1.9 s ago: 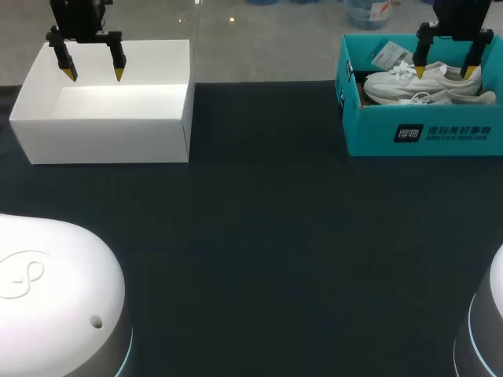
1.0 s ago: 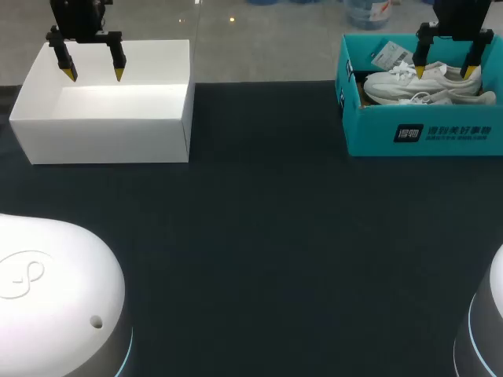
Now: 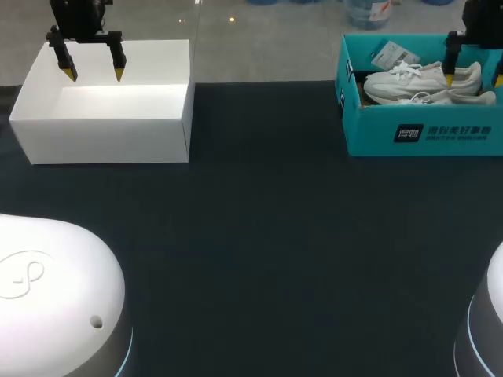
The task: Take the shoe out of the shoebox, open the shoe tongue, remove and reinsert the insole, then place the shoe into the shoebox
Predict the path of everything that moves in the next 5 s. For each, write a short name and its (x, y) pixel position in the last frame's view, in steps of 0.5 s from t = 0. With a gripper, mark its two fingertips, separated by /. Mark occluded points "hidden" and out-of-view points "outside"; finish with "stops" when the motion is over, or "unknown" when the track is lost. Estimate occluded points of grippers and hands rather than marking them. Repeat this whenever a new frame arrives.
robot's right gripper: (451, 86)/(491, 86) (476, 91)/outside (475, 90)/outside (475, 90)/outside (475, 90)/outside (477, 86)/outside (474, 92)/outside (476, 99)/outside (470, 102)/outside (470, 105)/outside (469, 107)/(501, 107)

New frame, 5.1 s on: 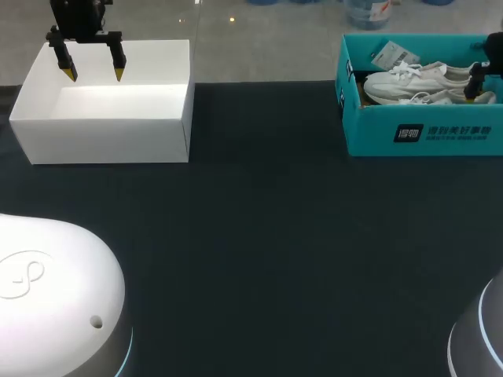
white sneaker: (431, 114) (431, 114) (428, 112) (428, 112) (438, 93) (452, 58) (455, 44) (450, 48) (445, 51) (401, 91) (381, 121)
robot's right gripper: (469, 107)/(501, 107) (470, 108)/(500, 108) (483, 109)/(489, 109) (484, 105)/(487, 105) (498, 81)/(501, 81) outside outside outside outside (467, 70)/(471, 70) (454, 101)/(458, 101)

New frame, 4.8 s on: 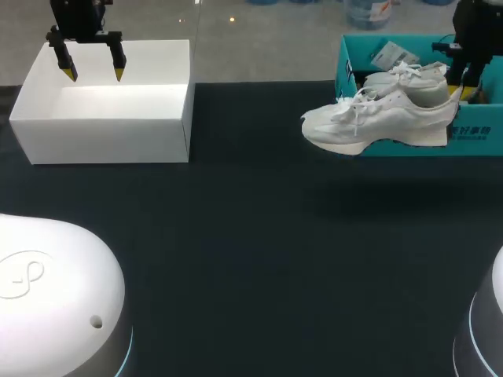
white sneaker: (380, 119) (382, 126) (350, 156) (318, 187) (305, 199) (305, 199) (298, 208) (289, 231) (283, 239) (279, 243) (279, 244)
robot's right gripper: (452, 97)/(456, 98) (455, 101)/(459, 102) (437, 121)/(441, 122) (390, 168)/(394, 168) (382, 181)/(386, 181) (382, 180)/(386, 181) (376, 188)/(380, 189) (360, 216)/(363, 216) (351, 230)/(355, 230) (340, 228)/(356, 230) (332, 206)/(373, 206)

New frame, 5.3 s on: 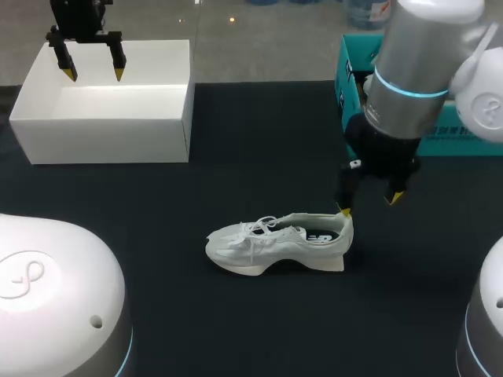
robot's right gripper: (347, 215)/(386, 202) (355, 223)/(388, 197) (354, 221)/(384, 194) (384, 228)/(394, 192) (410, 230)/(404, 191) (414, 232)/(405, 192) (428, 258)/(414, 215) (427, 268)/(418, 224) (422, 271)/(418, 228) (421, 266)/(416, 225) (421, 265)/(415, 224)

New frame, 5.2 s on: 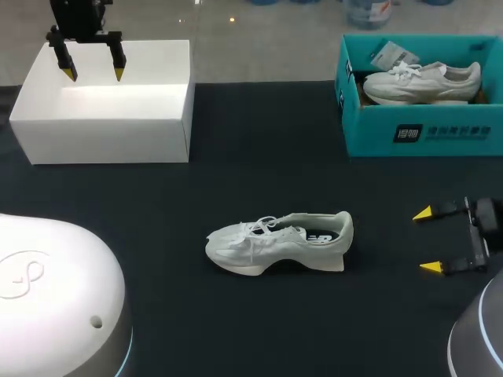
robot's right gripper: (421, 265)/(415, 224) (421, 265)/(415, 224) (412, 261)/(408, 221) (394, 259)/(389, 220) (372, 258)/(367, 220) (362, 258)/(356, 220) (349, 258)/(342, 222) (342, 259)/(336, 223) (336, 262)/(331, 226) (335, 264)/(330, 229) (334, 263)/(330, 233)

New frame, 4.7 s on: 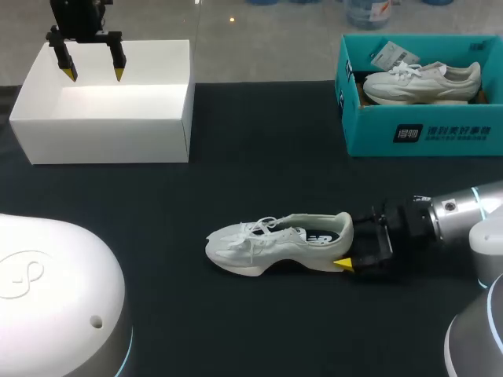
robot's left gripper: (78, 80)/(118, 79) (78, 80)/(118, 79) (92, 91)/(133, 91) (129, 140)/(171, 146) (128, 144)/(171, 149) (181, 185)/(226, 190) (223, 207)/(268, 212) (240, 212)/(285, 217) (252, 215)/(296, 220) (271, 228)/(313, 233) (271, 231)/(311, 237)

